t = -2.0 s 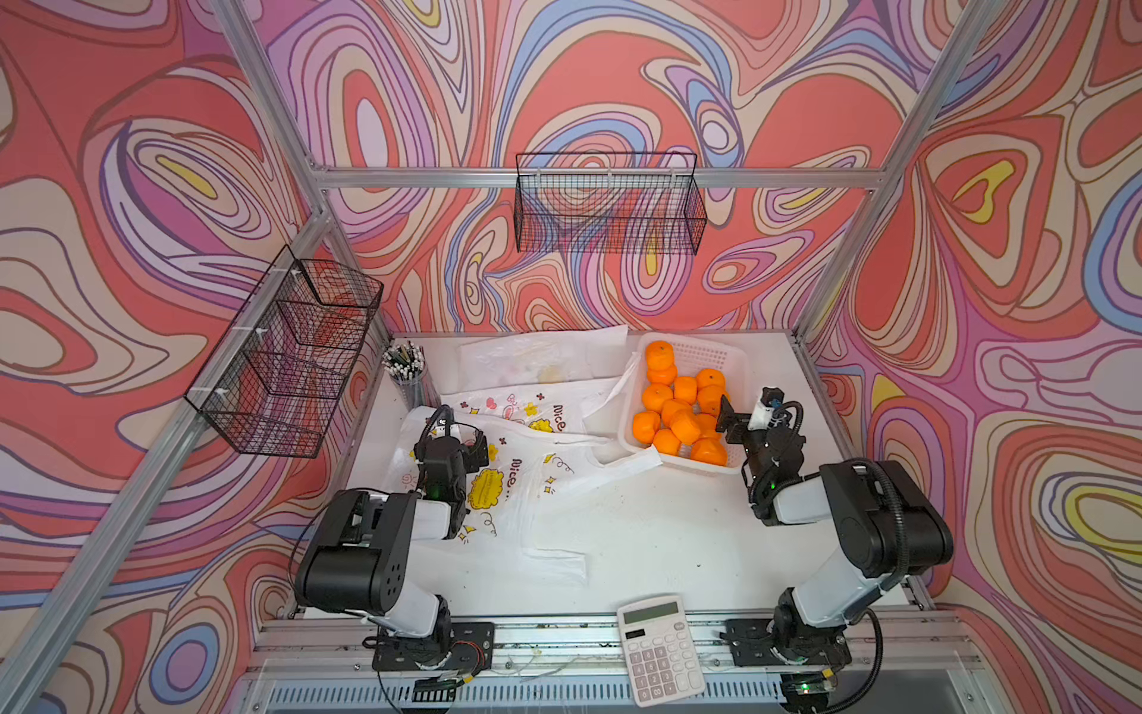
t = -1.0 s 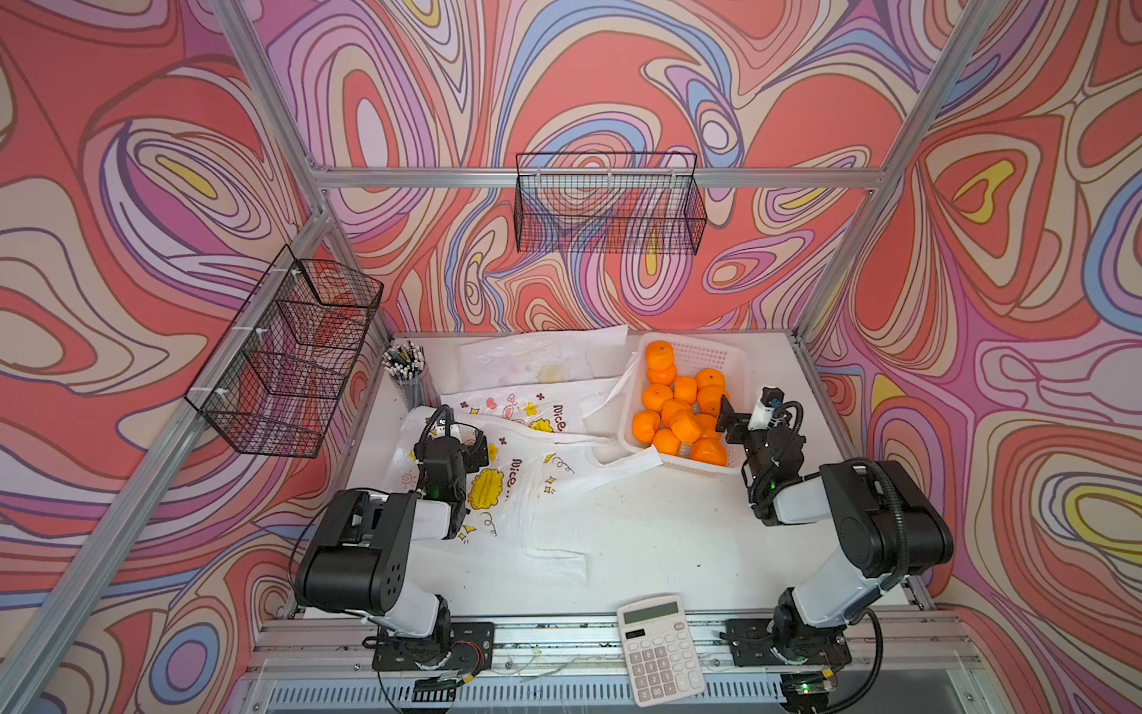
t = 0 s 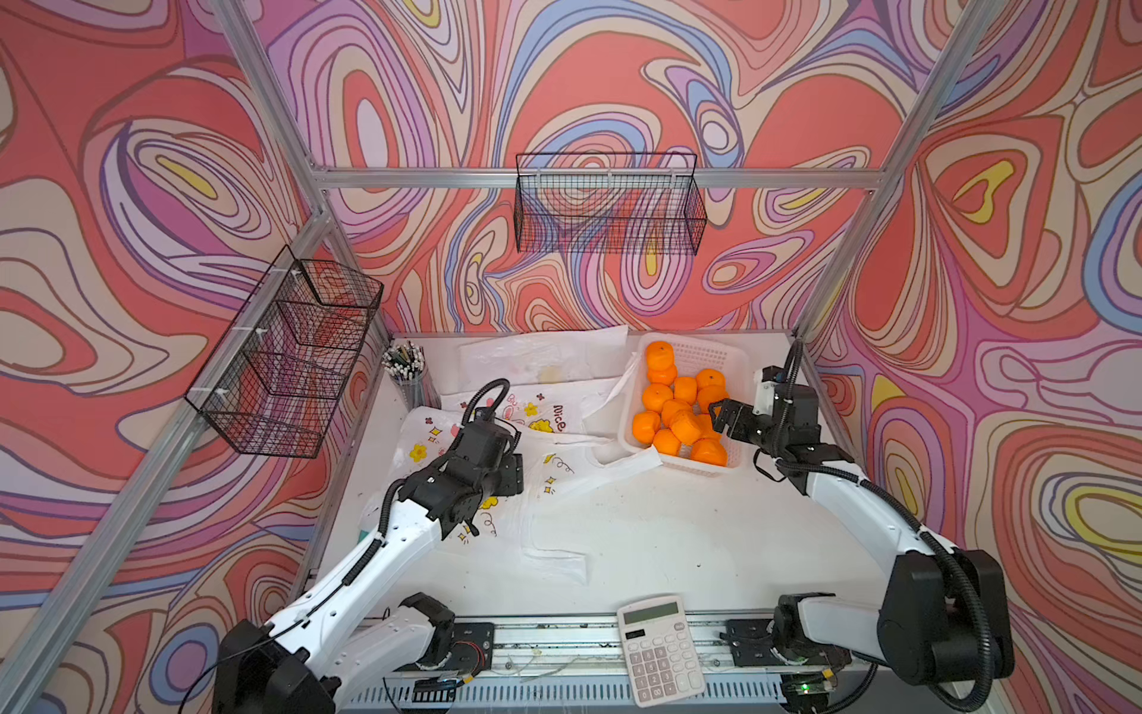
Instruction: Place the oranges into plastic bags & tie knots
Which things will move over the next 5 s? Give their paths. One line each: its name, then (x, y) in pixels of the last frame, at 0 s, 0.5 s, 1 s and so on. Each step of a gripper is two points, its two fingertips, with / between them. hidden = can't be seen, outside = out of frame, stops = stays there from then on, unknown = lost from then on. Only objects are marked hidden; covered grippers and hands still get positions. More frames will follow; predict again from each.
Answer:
white printed plastic bag: (509, 478) (509, 478) (515, 474) (532, 464) (548, 450) (553, 439) (555, 437) (555, 437) (555, 438) (555, 439) (555, 448)
orange: (685, 427) (685, 427) (685, 427) (685, 427) (690, 428) (706, 433) (708, 434) (707, 431) (687, 416) (614, 400) hidden
robot's left gripper: (483, 464)/(517, 463) (501, 504)/(532, 505) (509, 500)/(521, 502) (524, 450)/(524, 450) (542, 423)/(543, 423) (554, 408)/(554, 407) (561, 402)/(561, 402) (562, 401)/(562, 401) stops
robot's right gripper: (710, 406)/(746, 416) (709, 411)/(745, 422) (711, 416)/(747, 427) (717, 421)/(756, 431) (737, 443)/(772, 452) (761, 423)/(796, 436) (699, 422)/(731, 431) (696, 427)/(721, 435) (691, 408)/(710, 414) (615, 400)/(628, 402) (598, 398)/(621, 398)

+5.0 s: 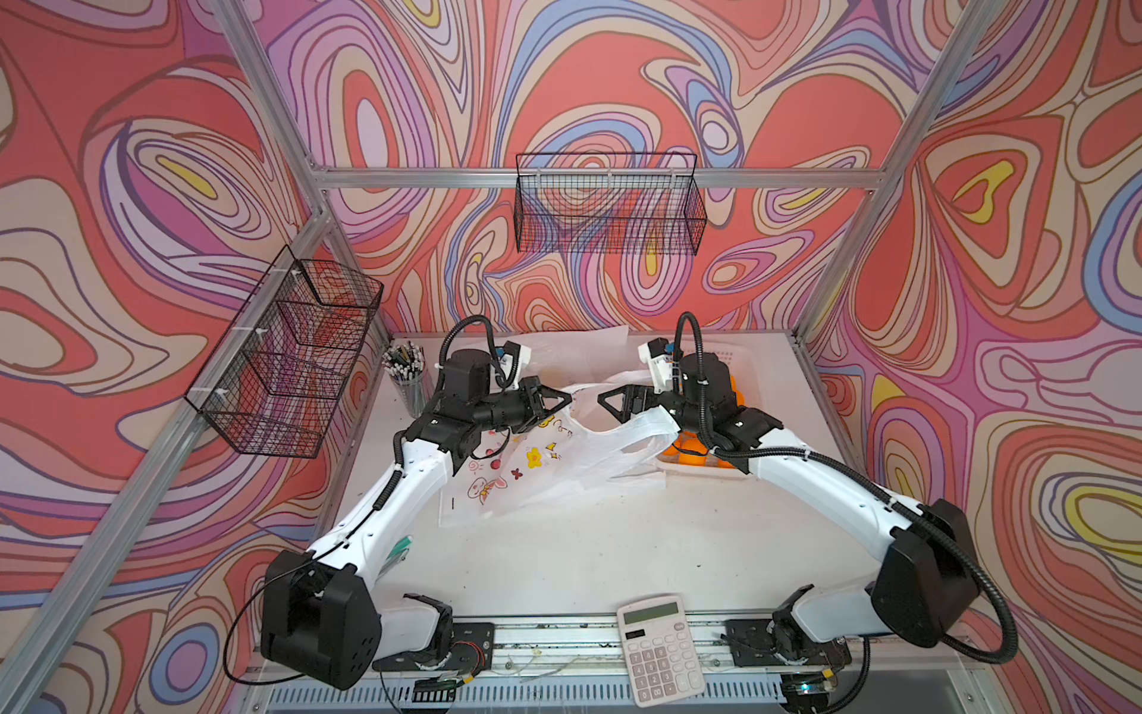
orange: hidden (673, 364) (672, 364) (671, 364) (672, 366) (686, 389) (643, 408) hidden hidden hidden hidden
robot's left gripper: (570, 399)/(570, 398) (568, 398)/(568, 397) (561, 400)/(561, 399) (551, 397)/(551, 397) (552, 398)/(552, 398) (553, 400)/(553, 399) (554, 401)/(555, 401) (555, 401)/(555, 401) (545, 397)/(546, 396) stops
robot's right gripper: (598, 398)/(621, 398) (658, 403)/(693, 405) (665, 391)/(699, 396) (668, 368)/(699, 374) (656, 362)/(680, 367) (675, 374)/(695, 378) (629, 428)/(645, 429) (596, 418)/(619, 419) (640, 437)/(670, 437) (677, 414)/(712, 418) (679, 392)/(707, 395)

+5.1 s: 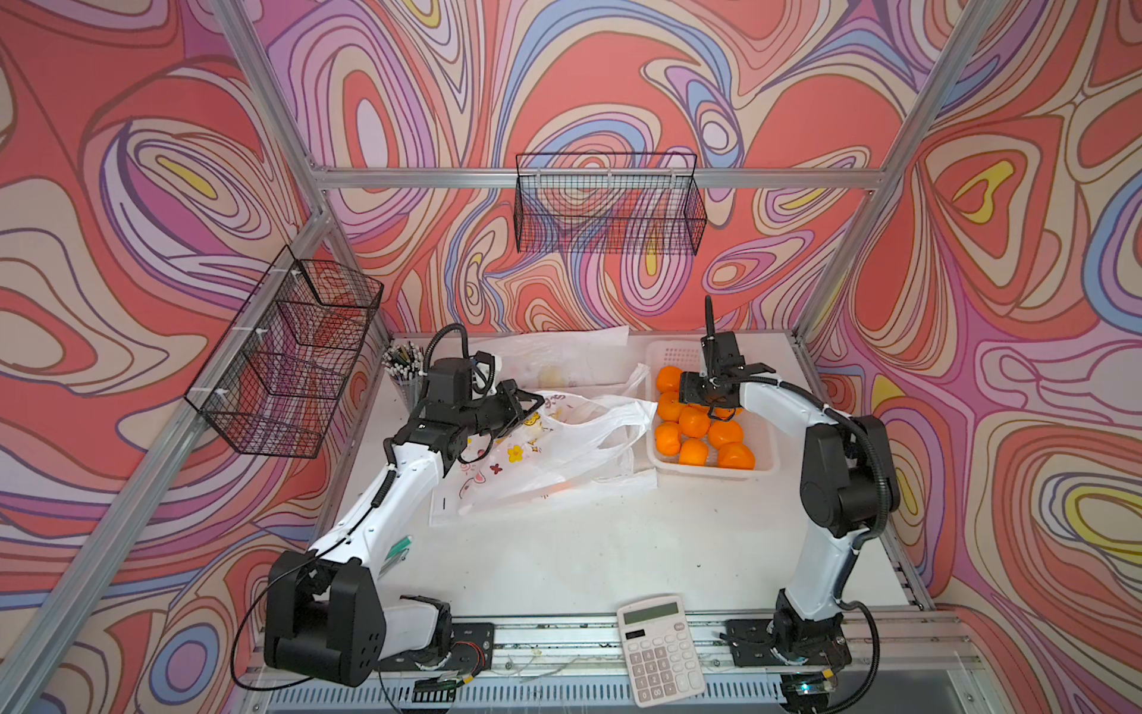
orange: (698, 394) (698, 394) (704, 389) (644, 444) hidden hidden hidden hidden hidden hidden hidden
robot's right gripper: (681, 391)/(709, 394) (685, 391)/(708, 393) (695, 385)/(714, 387) (638, 434)/(652, 436) (582, 428)/(602, 429) (631, 434)/(658, 435) (655, 425)/(685, 427) (661, 382)/(693, 385) (657, 379)/(686, 383) (661, 380)/(684, 383) (671, 391)/(693, 394)

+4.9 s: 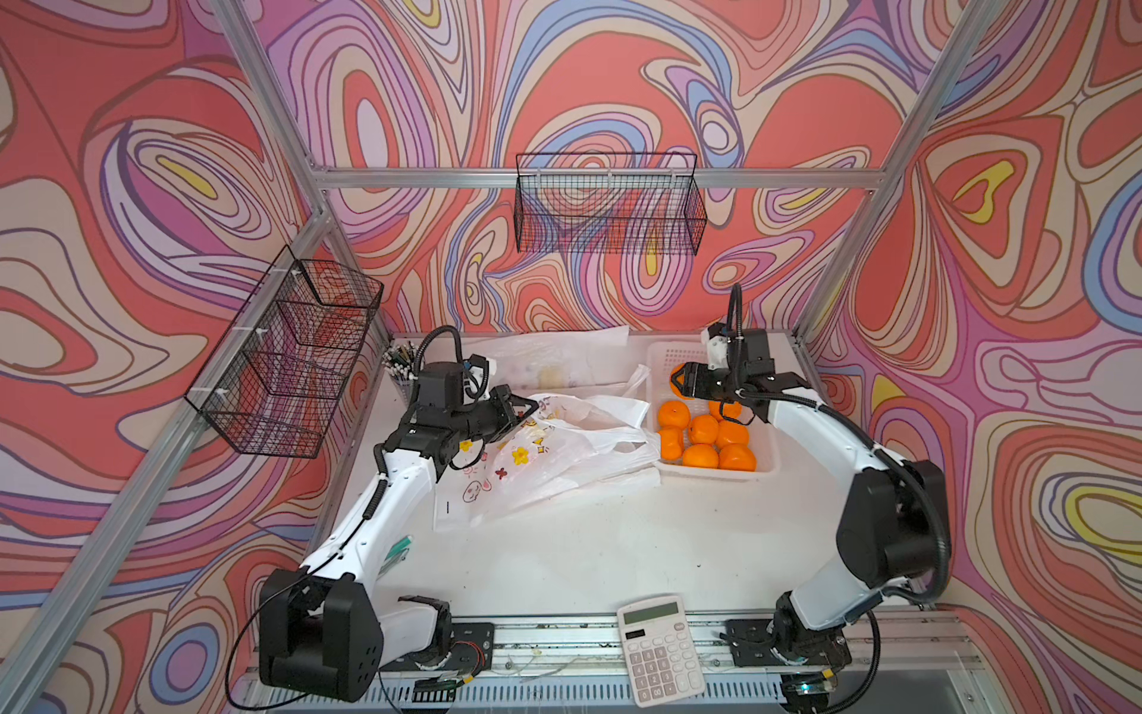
white printed plastic bag: (550, 455) (550, 457) (550, 457) (550, 456) (553, 459) (562, 461) (575, 461) (575, 461) (576, 462) (584, 461) (598, 459)
orange: (685, 380) (630, 435) (589, 439) hidden hidden hidden hidden hidden hidden hidden hidden
robot's left gripper: (536, 405)/(536, 405) (539, 408)/(539, 408) (540, 410)/(540, 410) (541, 410)/(541, 410) (542, 415)/(543, 415) (550, 416)/(550, 416) (552, 415)/(552, 415) (551, 414)/(551, 414) (551, 412)/(551, 412) (549, 410)/(552, 408) (565, 413)/(593, 441)
robot's right gripper: (673, 378)/(696, 382) (622, 444)/(641, 446) (573, 441)/(590, 442) (573, 431)/(598, 433) (608, 440)/(635, 442) (645, 439)/(673, 441) (635, 413)/(660, 417) (648, 395)/(672, 398) (632, 400)/(649, 398) (634, 399)/(634, 399) (650, 359)/(650, 359)

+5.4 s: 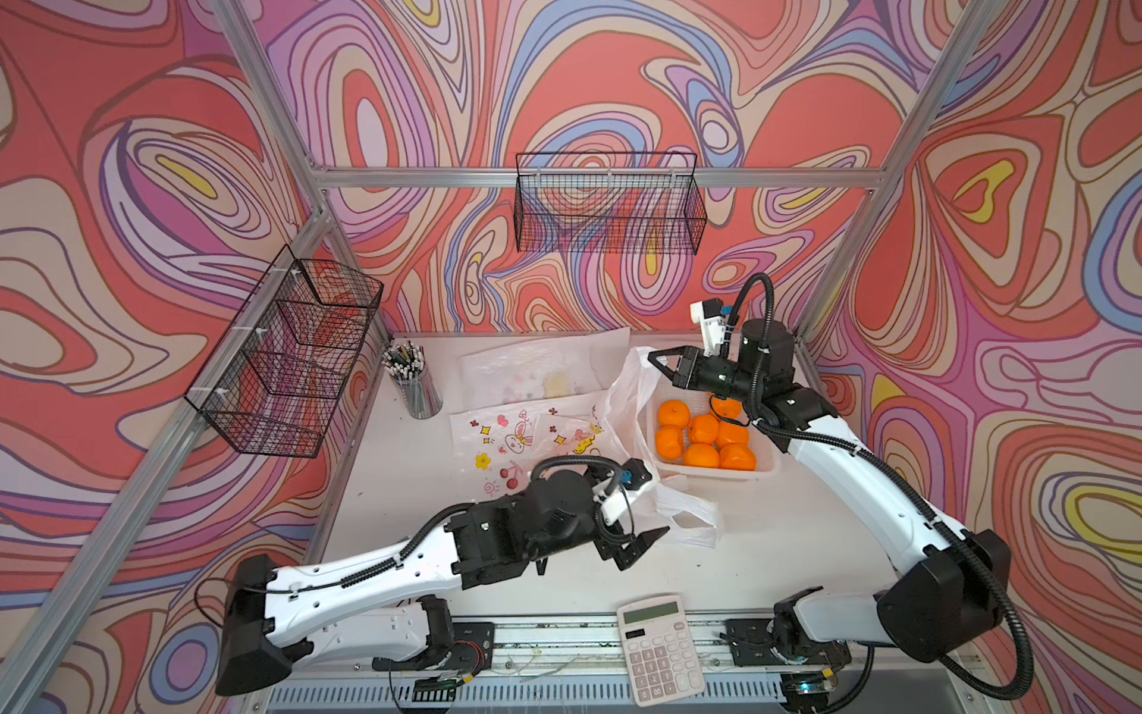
white printed plastic bag: (610, 457) (608, 457) (604, 457) (591, 428) (591, 396) (594, 416) (612, 440) (640, 452) stops
robot's left gripper: (634, 473)/(666, 526) (678, 466)/(703, 522) (712, 488)/(718, 508) (634, 428)/(634, 429) (519, 328)/(519, 328) (508, 321)/(508, 321) (545, 339)/(545, 339) (563, 335)/(564, 335) (576, 340)/(576, 340) (577, 339)/(577, 339) (550, 343)/(557, 354)
robot's right gripper: (650, 355)/(650, 355) (647, 359)/(647, 359) (646, 363)/(646, 363) (644, 349)/(644, 349) (665, 294)/(665, 294) (685, 316)/(685, 316) (679, 333)/(679, 333) (690, 317)/(702, 305) (599, 348)/(607, 327) (584, 353)/(587, 341) (582, 344)/(582, 344)

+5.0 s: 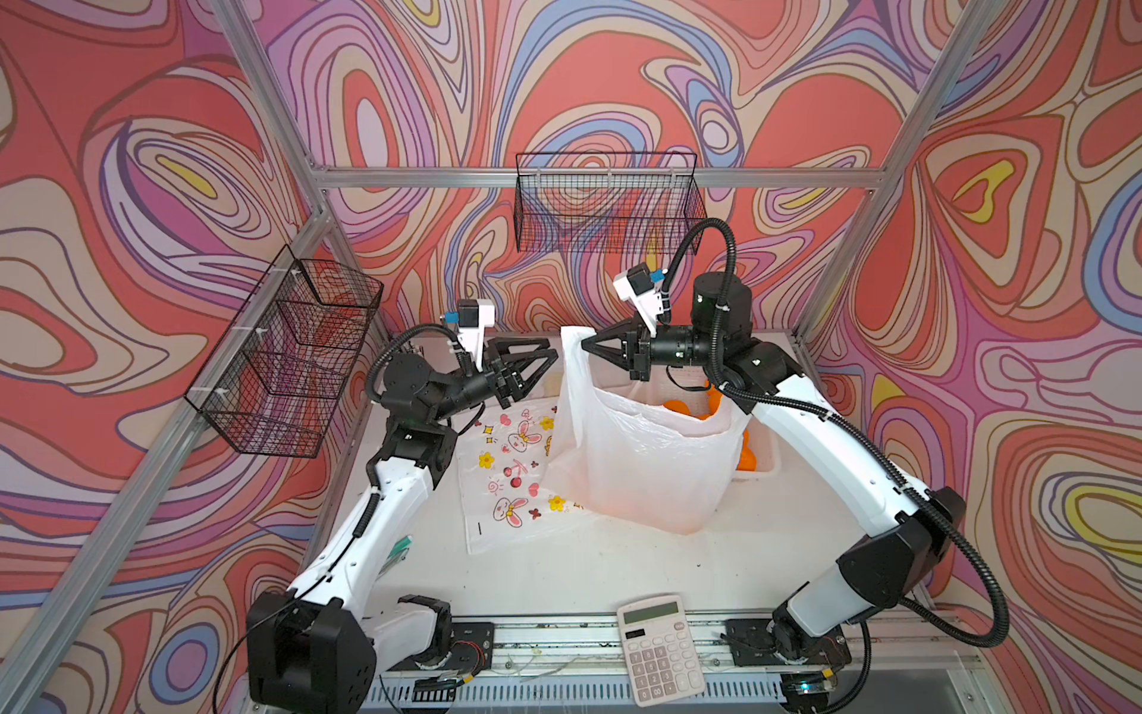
white printed plastic bag: (648, 455) (646, 453) (644, 451) (641, 450) (636, 452) (632, 454) (626, 465) (623, 478) stops
robot's left gripper: (550, 343)/(557, 354) (562, 350)/(577, 377) (589, 362)/(595, 374) (572, 366)/(572, 366) (561, 367)/(562, 367) (561, 370)/(561, 370) (566, 386)/(566, 386) (599, 419)/(599, 420) (601, 428)/(601, 428) (602, 426)/(602, 427) (611, 432)/(612, 438)
robot's right gripper: (582, 344)/(582, 344) (583, 343)/(583, 343) (582, 341)/(582, 341) (624, 313)/(637, 295) (697, 357)/(728, 337) (681, 402)/(698, 387) (677, 401)/(677, 401) (624, 428)/(624, 428) (638, 432)/(638, 432) (629, 437)/(629, 437) (617, 436)/(617, 436)

